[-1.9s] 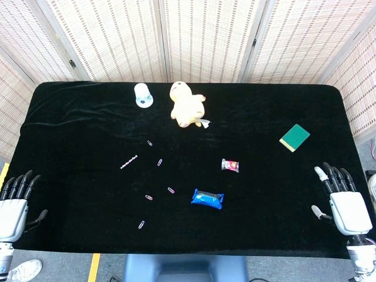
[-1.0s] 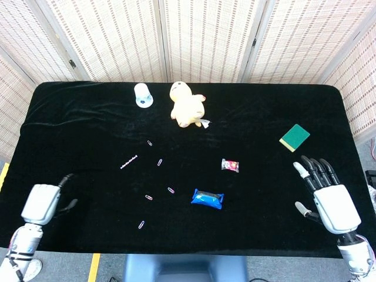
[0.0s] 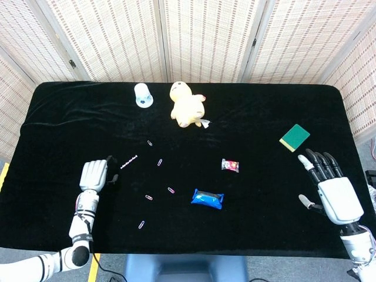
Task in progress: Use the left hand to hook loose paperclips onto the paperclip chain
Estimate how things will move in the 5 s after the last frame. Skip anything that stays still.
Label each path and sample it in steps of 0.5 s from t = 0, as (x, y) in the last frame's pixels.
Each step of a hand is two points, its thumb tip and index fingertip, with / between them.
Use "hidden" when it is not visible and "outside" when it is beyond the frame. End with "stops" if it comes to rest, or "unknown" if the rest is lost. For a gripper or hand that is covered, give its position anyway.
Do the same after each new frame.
beaded silver metal chain: (129, 162) (129, 162) (129, 162) (129, 162) (129, 163) (128, 163) (130, 163) (128, 162) (124, 160) (120, 160) (120, 159)
left robot hand: (117, 175)/(115, 160) (123, 173)/(121, 161) (126, 172)/(125, 163) (126, 171)/(125, 164) (124, 171)/(123, 164) (122, 170)/(121, 164) (123, 169)/(122, 163) (121, 167)/(120, 161) (118, 164)/(117, 158) stops
right robot hand: (300, 196)/(300, 156) (303, 194)/(303, 154) (306, 193)/(307, 153) (310, 193)/(312, 152) stops

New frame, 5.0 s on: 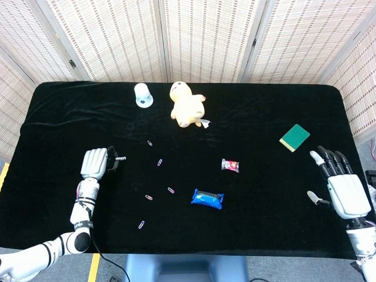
beaded silver metal chain: (120, 159) (123, 157) (137, 163) (156, 166) (158, 162) (154, 152) (151, 144) (151, 143) (151, 142) (151, 144) (143, 151)
pale blue paperclip: (160, 162) (160, 162) (160, 162) (160, 162) (161, 162) (157, 153) (154, 145) (154, 144) (155, 144) (154, 144) (146, 150)
silvery paperclip: (150, 143) (150, 143) (150, 143) (150, 143) (150, 143) (150, 143) (150, 143) (151, 142) (152, 142) (152, 143) (144, 150)
left robot hand: (117, 162)/(116, 156) (120, 161)/(120, 155) (136, 165)/(135, 159) (155, 169)/(155, 162) (156, 165)/(156, 159) (152, 154)/(152, 149) (148, 147)/(149, 141) (149, 145)/(149, 139) (150, 145)/(150, 139) (149, 146)/(150, 140) (141, 153)/(141, 147)
right robot hand: (308, 192)/(311, 152) (307, 194)/(309, 154) (310, 194)/(314, 155) (319, 195)/(325, 155) (324, 195)/(332, 155) (326, 194)/(334, 154) (327, 193)/(335, 153) (329, 191)/(338, 151) (329, 190)/(339, 150) (327, 191)/(336, 151) (322, 194)/(329, 154)

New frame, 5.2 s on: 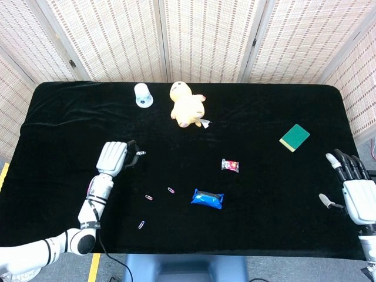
beaded silver metal chain: (139, 153) (132, 170) (133, 180) (133, 187) (137, 196) (142, 201) (144, 200) (143, 198) (138, 198) (135, 211) (135, 219)
pale blue paperclip: (142, 153) (134, 169) (136, 178) (135, 185) (139, 193) (144, 199) (146, 199) (145, 196) (140, 196) (136, 209) (137, 217)
silvery paperclip: (140, 153) (133, 169) (134, 178) (134, 184) (138, 193) (144, 198) (145, 197) (145, 195) (139, 195) (136, 207) (136, 215)
light pink paperclip: (149, 197) (149, 197) (149, 197) (149, 197) (149, 197) (149, 197) (148, 198) (148, 195) (143, 195) (140, 207) (141, 215)
left robot hand: (137, 156)/(137, 150) (129, 173)/(129, 166) (131, 184)/(130, 177) (130, 190)/(130, 183) (135, 199)/(135, 192) (141, 204)/(141, 197) (142, 203)/(142, 197) (142, 201)/(141, 195) (136, 201)/(135, 195) (132, 215)/(132, 208) (133, 224)/(132, 216)
right robot hand: (320, 195)/(327, 155) (313, 200)/(317, 160) (312, 204)/(315, 164) (311, 205)/(312, 166) (311, 208)/(312, 169) (313, 209)/(316, 170) (314, 209)/(319, 169) (315, 207)/(319, 168) (314, 207)/(319, 167) (311, 210)/(314, 170) (310, 212)/(312, 172)

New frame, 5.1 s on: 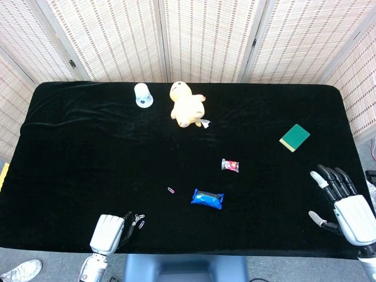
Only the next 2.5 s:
beaded silver metal chain: (135, 221) (135, 225) (135, 225) (131, 214) (127, 191) (126, 181)
pale blue paperclip: (137, 219) (137, 222) (136, 223) (133, 211) (130, 189) (128, 180)
silvery paperclip: (136, 217) (137, 220) (136, 221) (133, 210) (129, 188) (127, 179)
light pink paperclip: (141, 217) (141, 219) (141, 220) (138, 209) (134, 188) (132, 179)
lavender paperclip: (141, 224) (141, 225) (139, 225) (136, 213) (131, 192) (130, 183)
left robot hand: (133, 226)/(132, 219) (133, 228)/(133, 222) (132, 229)/(131, 222) (128, 218)/(128, 211) (124, 195)/(124, 188) (123, 185)/(122, 178)
right robot hand: (310, 213)/(312, 173) (310, 214)/(312, 174) (311, 214)/(313, 175) (313, 212)/(316, 173) (317, 207)/(322, 167) (319, 204)/(325, 163)

